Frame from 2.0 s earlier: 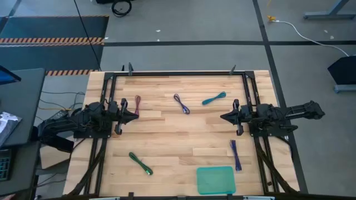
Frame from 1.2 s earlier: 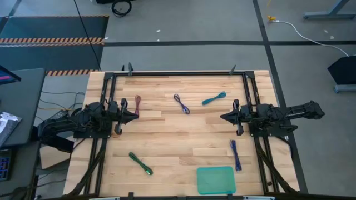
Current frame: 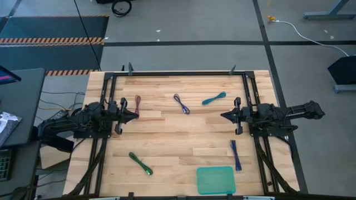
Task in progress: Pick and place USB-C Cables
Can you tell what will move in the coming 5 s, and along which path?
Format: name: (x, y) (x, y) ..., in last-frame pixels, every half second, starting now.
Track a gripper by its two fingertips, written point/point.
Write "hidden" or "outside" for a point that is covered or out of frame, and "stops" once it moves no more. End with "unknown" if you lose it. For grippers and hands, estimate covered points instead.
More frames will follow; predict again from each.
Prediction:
robot's left gripper: (139, 115)/(139, 116) (139, 115)/(138, 116) (138, 114)/(138, 115) (138, 103)/(138, 109) (142, 97)/(145, 106) (148, 99)/(150, 107) (153, 96)/(155, 105) (152, 95)/(154, 104) (139, 88)/(143, 92) (135, 100)/(140, 103) (135, 104)/(142, 107)
robot's right gripper: (220, 115)/(220, 114) (222, 112)/(222, 112) (228, 106)/(228, 106) (219, 96)/(221, 90) (205, 96)/(206, 90) (211, 102)/(211, 96) (211, 100)/(211, 94) (211, 100)/(211, 94) (209, 100)/(210, 94) (209, 101)/(210, 95) (211, 104)/(212, 98)

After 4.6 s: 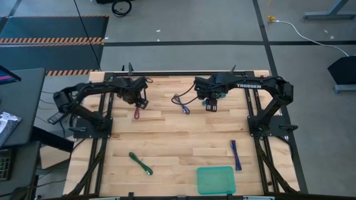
red coiled cable: (137, 107) (143, 104) (149, 100) (163, 95) (172, 97) (172, 102) (178, 106) (196, 114) (216, 151) (220, 177) (215, 179)
robot's left gripper: (133, 102)/(139, 105) (136, 105)/(142, 107) (140, 106)/(141, 106) (168, 91)/(169, 91) (174, 97)/(174, 97) (174, 101)/(174, 101) (174, 102)/(174, 103) (165, 98)/(165, 104) (158, 121)/(157, 130) (150, 139)/(149, 148) (145, 152)/(144, 160)
robot's right gripper: (210, 102)/(211, 95) (211, 105)/(211, 98) (212, 105)/(213, 99) (200, 94)/(201, 87) (185, 102)/(185, 94) (172, 104)/(172, 95) (170, 99)/(170, 98) (185, 95)/(185, 94) (209, 154)/(209, 153) (209, 178)/(209, 178) (208, 183)/(208, 181)

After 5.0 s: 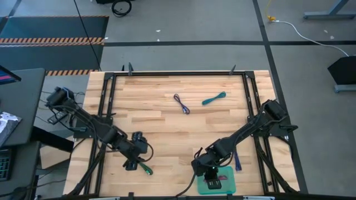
green coiled cable: (141, 163) (144, 160) (146, 157) (152, 151) (166, 139) (169, 136) (174, 134) (184, 142) (198, 157) (212, 172) (217, 178)
robot's left gripper: (145, 152)/(144, 160) (138, 155)/(137, 163) (136, 156)/(135, 164) (146, 151)/(146, 152) (166, 140)/(166, 141) (169, 137)/(169, 138) (175, 134)/(175, 135) (171, 131)/(171, 136) (164, 128)/(166, 137) stops
robot's right gripper: (208, 183)/(208, 181) (207, 180)/(206, 172) (205, 170)/(203, 163) (199, 157)/(198, 149) (182, 144)/(181, 133) (175, 138)/(174, 127) (172, 137)/(170, 127) (176, 133)/(176, 131) (206, 158)/(206, 157) (213, 181)/(213, 180) (211, 182)/(210, 177)

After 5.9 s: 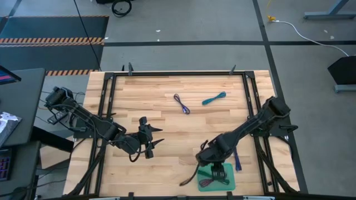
dark blue coiled cable: (236, 156) (236, 156) (236, 156) (236, 156) (241, 143) (225, 155) (219, 165) (216, 174) (214, 180) stops
robot's left gripper: (163, 130)/(164, 139) (163, 130)/(164, 139) (162, 130)/(163, 139) (161, 130)/(161, 138) (160, 130)/(161, 138) (160, 127)/(162, 135) (160, 127)/(162, 136) (159, 129)/(161, 137) (159, 129)/(161, 137) (162, 123)/(164, 131) (164, 102)/(165, 109)
robot's right gripper: (216, 171)/(216, 163) (226, 151)/(231, 145) (231, 154)/(237, 150) (233, 152)/(239, 149) (239, 140)/(239, 139) (216, 149)/(217, 148) (210, 175)/(210, 175) (212, 177)/(212, 176) (212, 177)/(212, 171) (203, 147)/(204, 141) (200, 117)/(201, 111)

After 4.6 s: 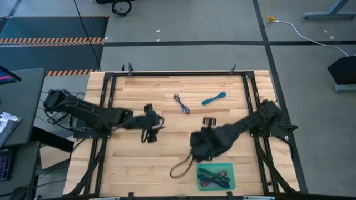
teal coiled cable: (214, 98) (214, 98) (214, 98) (214, 98) (215, 98) (215, 98) (218, 101) (222, 110) (225, 156) (220, 169) (219, 171)
robot's left gripper: (164, 119)/(165, 127) (163, 101)/(165, 109) (163, 102)/(164, 109) (166, 110)/(166, 118) (166, 117)/(166, 124) (166, 117)/(166, 124) (165, 117)/(165, 124) (164, 117)/(164, 124) stops
robot's right gripper: (202, 141)/(202, 134) (200, 113)/(201, 106) (204, 99)/(204, 94) (210, 102)/(209, 97) (206, 104)/(206, 100) (206, 105)/(206, 100) (208, 103)/(208, 103) (210, 110)/(210, 109) (211, 150)/(211, 150) (206, 163)/(206, 162) (206, 162)/(206, 162)

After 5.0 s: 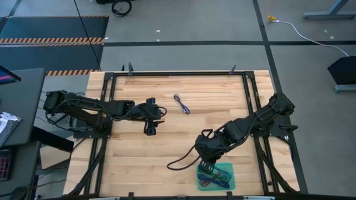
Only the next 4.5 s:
teal coiled cable: (219, 171) (218, 174) (221, 179) (217, 177) (214, 173) (214, 169) stops
robot's left gripper: (164, 114)/(164, 121) (164, 114)/(164, 121) (164, 114)/(164, 121) (164, 114)/(164, 121) (164, 114)/(164, 121) (169, 105)/(169, 112) (178, 96)/(176, 102) (180, 97)/(176, 102) (175, 91)/(172, 96) (179, 94)/(177, 98)
robot's right gripper: (206, 162)/(206, 162) (205, 165)/(205, 165) (207, 173)/(207, 173) (206, 174)/(206, 172) (204, 175)/(206, 169) (199, 161)/(200, 154) (205, 150)/(207, 141) (203, 139)/(206, 130) (200, 135)/(203, 127) (198, 133)/(201, 126)

